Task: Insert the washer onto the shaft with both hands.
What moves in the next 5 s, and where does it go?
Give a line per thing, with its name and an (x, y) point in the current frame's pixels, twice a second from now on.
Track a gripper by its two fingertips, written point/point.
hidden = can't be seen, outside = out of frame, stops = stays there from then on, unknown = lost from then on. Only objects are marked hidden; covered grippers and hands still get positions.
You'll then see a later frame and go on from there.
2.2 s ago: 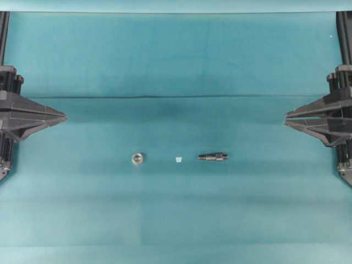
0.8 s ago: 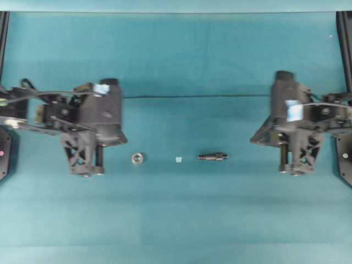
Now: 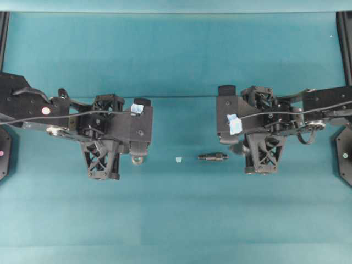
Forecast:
robot's left gripper: (135, 148)/(135, 149) (139, 134)/(136, 168) (144, 137)/(141, 170) (144, 138)/(142, 171) (140, 141)/(138, 174) (143, 143)/(141, 175) (143, 143)/(141, 175) (142, 143)/(141, 175) (143, 144)/(141, 175) (142, 144)/(141, 175) (142, 154)/(141, 166)
robot's right gripper: (230, 142)/(230, 137) (225, 159)/(223, 126) (218, 162)/(216, 129) (219, 167)/(217, 135) (217, 169)/(215, 137) (221, 169)/(219, 139) (221, 170)/(219, 140) (220, 168)/(219, 138) (219, 166)/(218, 138) (220, 165)/(219, 140) (220, 158)/(220, 149)

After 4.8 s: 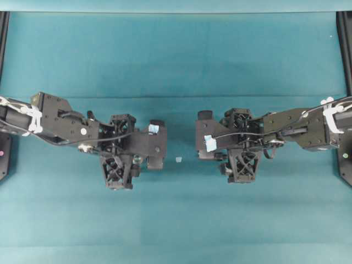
silver metal washer: (137, 159) (138, 160) (138, 160) (138, 160) (138, 160) (138, 160) (138, 160) (142, 158) (147, 155) (152, 153) (159, 152)
dark metal shaft: (213, 157) (212, 157) (210, 157) (210, 157) (210, 156) (210, 154) (211, 152) (210, 152) (210, 152) (209, 152) (204, 157)
robot's left gripper: (142, 147)/(141, 171) (141, 154)/(140, 166) (140, 154)/(140, 166) (141, 154)/(140, 166) (140, 154)/(140, 166) (140, 154)/(140, 166) (141, 154)/(140, 166) (150, 150)/(149, 162) (150, 148)/(150, 161) (155, 146)/(155, 159) (162, 144)/(163, 157)
robot's right gripper: (220, 163)/(219, 143) (220, 157)/(219, 151) (218, 157)/(218, 151) (218, 156)/(218, 152) (218, 155)/(218, 151) (218, 154)/(218, 150) (218, 154)/(218, 150) (219, 151)/(219, 147) (213, 152)/(213, 149) (215, 152)/(215, 148) (210, 159)/(210, 156)

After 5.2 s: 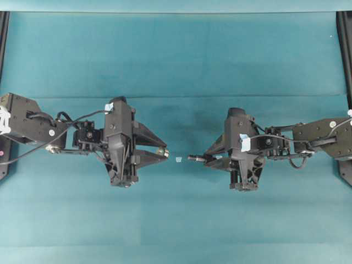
silver metal washer: (163, 152) (168, 159) (175, 160) (181, 161) (185, 163) (189, 164) (193, 164) (196, 165) stops
dark metal shaft: (202, 159) (203, 161) (201, 163) (199, 164) (198, 164) (197, 164) (198, 165) (197, 165) stops
robot's left gripper: (165, 145)/(166, 157) (170, 151)/(171, 164) (177, 152)/(178, 165) (182, 153)/(183, 165) (184, 154)/(185, 167) (190, 158)/(190, 170) (191, 158)/(192, 171) (195, 160)/(196, 173) stops
robot's right gripper: (207, 160)/(207, 157) (207, 162)/(207, 158) (206, 166)/(206, 162) (203, 167)/(203, 163) (203, 167)/(203, 163) (202, 168)/(202, 164) (202, 168)/(202, 164) (202, 168)/(202, 164) (199, 167)/(199, 164) stops

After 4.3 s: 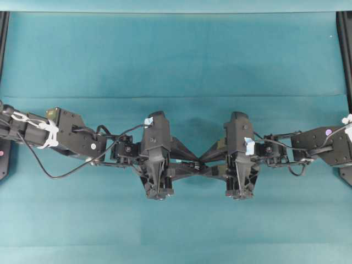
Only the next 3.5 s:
robot's left gripper: (197, 161)/(198, 173) (197, 161)/(198, 174) (196, 155)/(198, 185) (191, 155)/(193, 184) (173, 148)/(175, 177) (159, 151)/(160, 180) (153, 152)/(153, 181) (151, 152)/(152, 181)

